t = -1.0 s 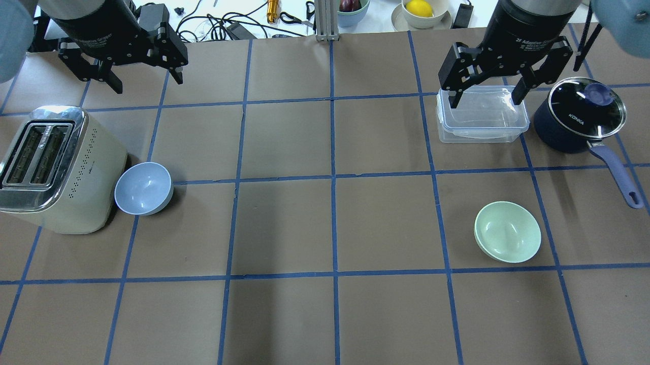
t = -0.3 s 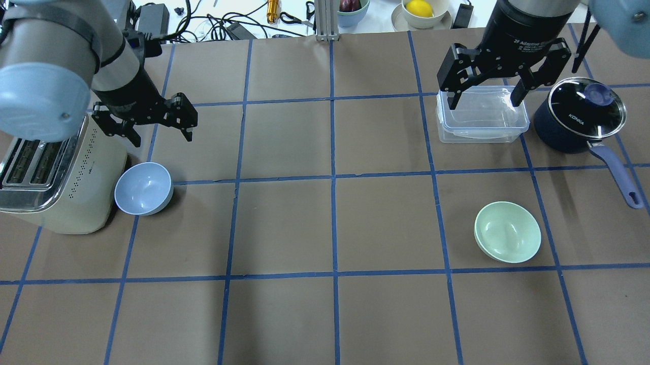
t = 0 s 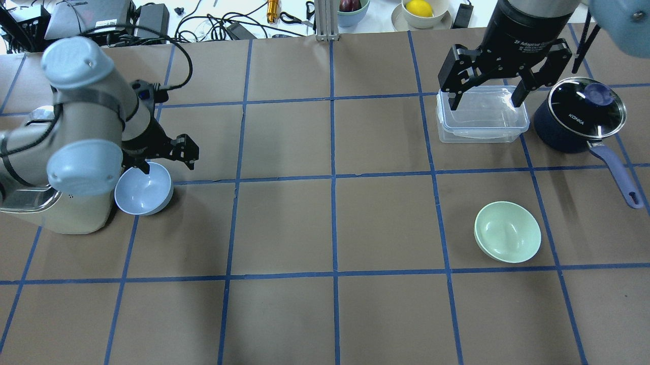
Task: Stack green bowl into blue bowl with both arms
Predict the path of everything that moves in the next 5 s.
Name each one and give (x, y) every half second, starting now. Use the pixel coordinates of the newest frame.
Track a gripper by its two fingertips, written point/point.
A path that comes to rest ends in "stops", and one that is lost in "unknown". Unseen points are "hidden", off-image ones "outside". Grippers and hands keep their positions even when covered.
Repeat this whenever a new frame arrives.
blue bowl: (143, 189) (143, 189) (144, 189) (167, 183) (245, 169) (296, 169) (315, 172) (325, 174) stops
green bowl: (507, 231) (507, 231) (507, 231) (507, 231) (507, 231) (507, 231) (507, 231) (504, 225) (496, 212) (479, 197) (404, 168)
robot's left gripper: (150, 170)/(191, 166) (153, 189)/(189, 188) (164, 188)/(187, 188) (193, 182)/(195, 182) (271, 157)/(273, 157) (329, 166)/(331, 166) (343, 170)/(345, 170) (336, 153)/(362, 147) (263, 121)/(304, 116) (176, 114)/(224, 115) (147, 96)/(197, 99)
robot's right gripper: (454, 105)/(512, 103) (455, 106)/(513, 104) (456, 108)/(514, 105) (501, 119)/(559, 118) (552, 150)/(604, 150) (542, 185)/(586, 183) (522, 221)/(561, 219) (519, 233)/(548, 232) (535, 231)/(537, 231) (509, 195)/(512, 195) (435, 164)/(437, 165)

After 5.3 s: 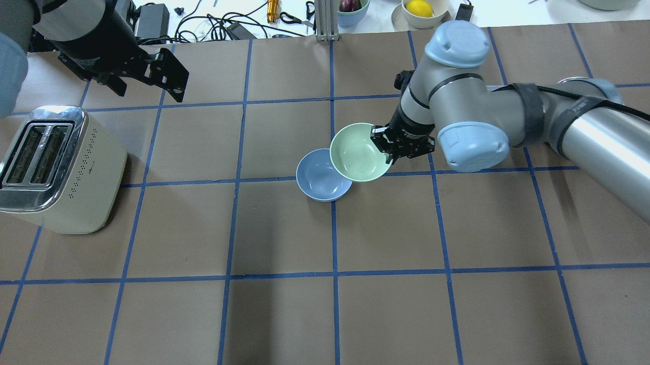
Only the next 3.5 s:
green bowl: (361, 152) (330, 166) (326, 171) stops
robot's right gripper: (392, 160)/(394, 160) (359, 172)/(361, 172) (355, 175)/(359, 176) (344, 152)/(372, 157) (368, 105)/(415, 111) (429, 102)/(482, 97) (451, 130)/(505, 124) (450, 123)/(503, 116)

